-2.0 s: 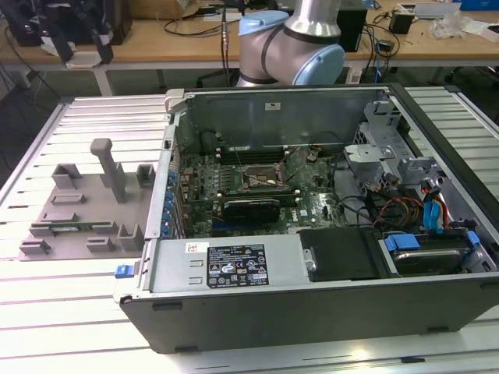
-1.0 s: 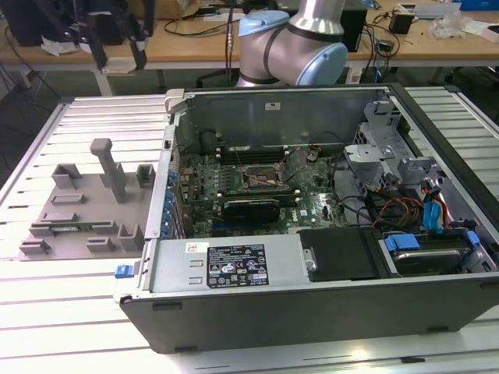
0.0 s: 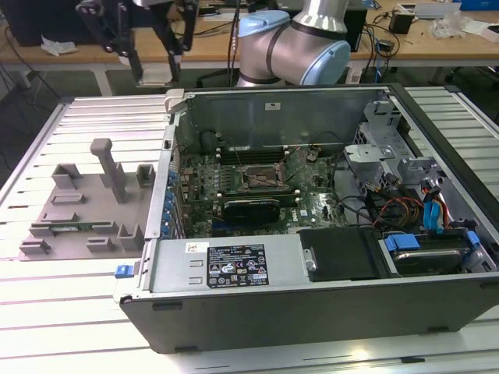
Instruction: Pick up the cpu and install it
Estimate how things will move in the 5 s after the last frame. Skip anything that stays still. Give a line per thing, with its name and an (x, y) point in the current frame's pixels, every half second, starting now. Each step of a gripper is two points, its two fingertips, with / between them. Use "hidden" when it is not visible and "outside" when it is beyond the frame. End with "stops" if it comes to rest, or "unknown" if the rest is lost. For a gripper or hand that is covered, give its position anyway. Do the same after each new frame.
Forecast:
silver square CPU: (155, 76) (175, 81) (195, 87) (216, 95) (237, 103) (258, 111) (262, 119) (264, 124) (264, 131) (263, 135) (263, 140)
gripper: (174, 85)/(142, 85) (193, 90)/(162, 90) (212, 96)/(182, 96) (231, 102)/(201, 102) (253, 110)/(224, 110) (273, 118)/(245, 118) (278, 124)/(250, 124) (278, 131)/(251, 131) (277, 137)/(251, 138) (276, 141)/(251, 142) (276, 143)/(251, 145)

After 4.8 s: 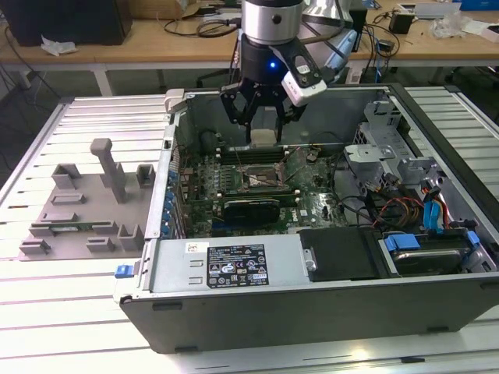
silver square CPU: (263, 138) (262, 142) (262, 146) (261, 149) stops
gripper: (276, 142)/(250, 144) (275, 146)/(251, 147) (274, 150)/(249, 152) (273, 152)/(249, 154) stops

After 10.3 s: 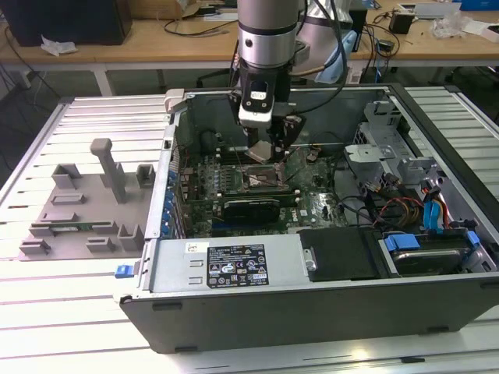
gripper: (274, 161)/(255, 150) (274, 162)/(256, 150) (273, 162)/(257, 149) (272, 163)/(258, 149) (272, 164)/(260, 149) (271, 165)/(261, 149) (270, 166)/(262, 149) (269, 166)/(263, 150) (268, 169)/(264, 152) (267, 172)/(263, 156) (267, 174)/(263, 158)

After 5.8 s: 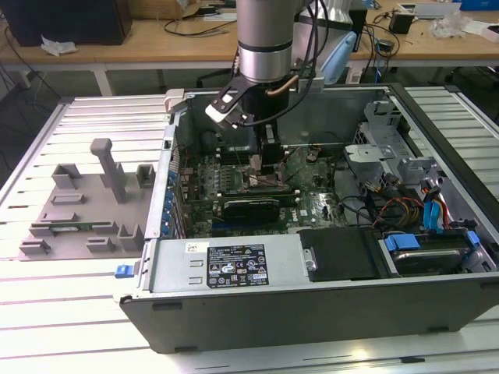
silver square CPU: (262, 164) (261, 164) (261, 166) (261, 170) (261, 171) (261, 171) (261, 172) stops
gripper: (267, 175)/(263, 159) (266, 174)/(263, 159) (266, 176)/(263, 161) (265, 180)/(262, 164) (265, 182)/(262, 167) (265, 182)/(262, 167) (265, 182)/(262, 167) (265, 184)/(262, 169) stops

